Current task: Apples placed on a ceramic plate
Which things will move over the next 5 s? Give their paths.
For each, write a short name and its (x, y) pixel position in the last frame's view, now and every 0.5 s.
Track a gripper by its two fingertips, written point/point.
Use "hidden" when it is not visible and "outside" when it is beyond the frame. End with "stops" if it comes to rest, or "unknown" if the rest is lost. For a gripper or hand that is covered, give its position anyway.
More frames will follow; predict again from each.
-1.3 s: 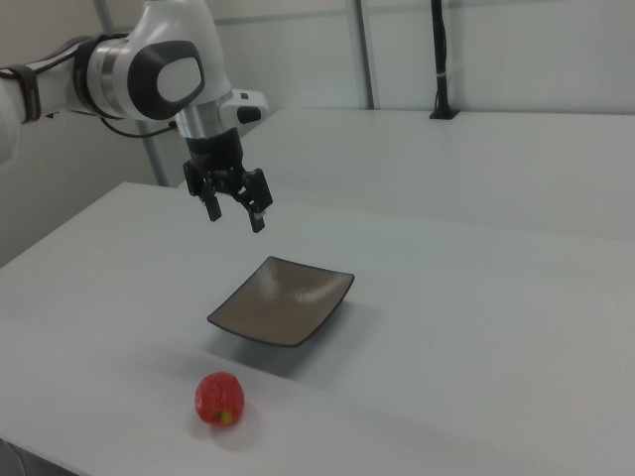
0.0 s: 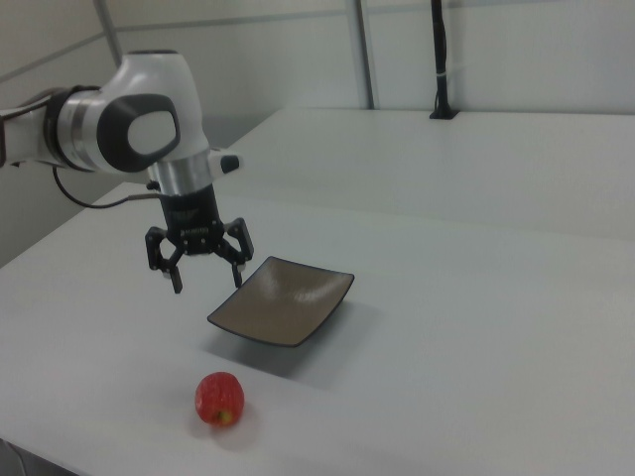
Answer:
red apple: (219, 400) (219, 400) (219, 400) (220, 398) (221, 394) (230, 330) (236, 294) (237, 297) (260, 298) (283, 300) (291, 299)
gripper: (238, 285)/(183, 291) (235, 345)/(181, 351) (239, 373)/(185, 383) (245, 398)/(195, 410) (244, 395)/(203, 405) (255, 322)/(217, 328) (259, 300)/(222, 303) (259, 299)/(222, 302) (261, 297)/(218, 301) (263, 291)/(217, 293) (251, 257)/(208, 252)

